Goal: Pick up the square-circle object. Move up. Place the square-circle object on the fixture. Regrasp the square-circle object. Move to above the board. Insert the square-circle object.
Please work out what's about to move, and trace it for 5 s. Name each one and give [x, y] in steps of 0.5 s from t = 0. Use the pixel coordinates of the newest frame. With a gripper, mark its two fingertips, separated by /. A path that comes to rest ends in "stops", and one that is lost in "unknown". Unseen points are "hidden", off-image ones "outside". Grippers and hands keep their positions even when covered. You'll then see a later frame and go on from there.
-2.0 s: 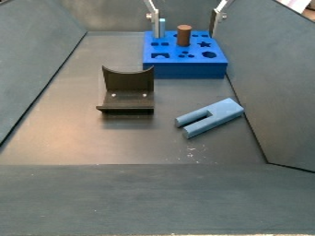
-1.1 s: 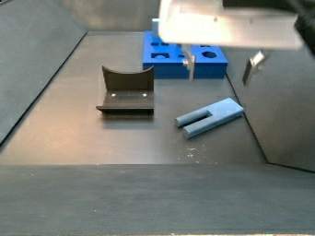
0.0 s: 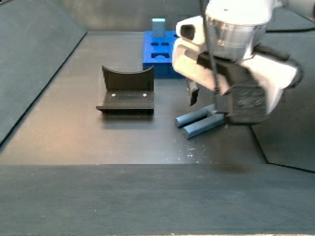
light blue two-pronged square-circle object: [211, 117] [211, 117] [210, 117] [210, 116] [211, 108] [214, 93] [217, 78] [221, 52] [213, 34] [192, 27] [178, 23]
gripper: [193, 106]/[225, 125] [191, 109]/[218, 129] [198, 114]/[210, 123] [199, 114]/[212, 123] [198, 112]/[210, 121] [202, 96]/[216, 105] [206, 77]/[221, 86] [213, 49]/[230, 57] [202, 34]/[221, 40] [182, 29]/[203, 33] [168, 27]/[189, 28]

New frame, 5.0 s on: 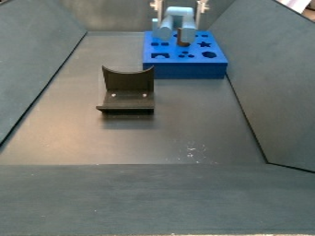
light blue two-pronged square-circle object: [178, 23] [159, 21] [139, 19] [130, 25] [128, 38] [127, 69] [127, 75] stops
gripper: [168, 27]/[189, 28] [149, 25]/[168, 26] [129, 23]/[148, 25] [116, 22]/[135, 23] [118, 39]/[136, 39] [119, 72]/[135, 71] [119, 80]/[135, 80] [108, 73]/[143, 72] [103, 46]/[142, 45] [114, 40]/[154, 39] [136, 40]/[176, 40]

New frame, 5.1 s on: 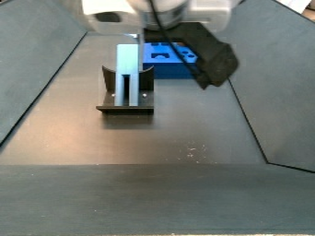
gripper: [141, 40]/[181, 40] [161, 50]/[195, 54] [163, 50]/[192, 56] [165, 52]/[189, 57] [167, 56]/[183, 55] [172, 58]/[178, 48] [176, 61]/[176, 47] [177, 61]/[178, 47] [171, 60]/[174, 46] [158, 60]/[159, 46] [149, 60]/[147, 46]

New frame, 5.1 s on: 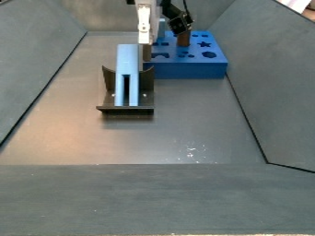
light blue two-pronged square-circle object: [127, 74] [127, 74] [127, 74] [122, 66] [113, 45] [119, 18] [153, 2] [179, 0] hidden hidden hidden
gripper: [147, 60]/[145, 46] [141, 61]/[137, 47] [135, 61]/[131, 47] [129, 54]/[127, 47] [120, 31]/[117, 22] [118, 1]/outside outside outside outside outside outside

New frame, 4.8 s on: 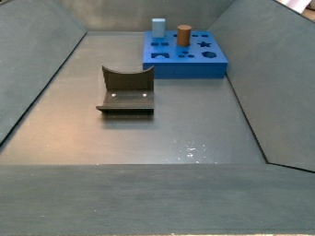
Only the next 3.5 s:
light blue two-pronged square-circle object: hidden [178, 0] [180, 1] [184, 3] [190, 4] [195, 12] [202, 14] [207, 19]
gripper: outside outside outside outside outside outside outside [209, 4]/[212, 8]

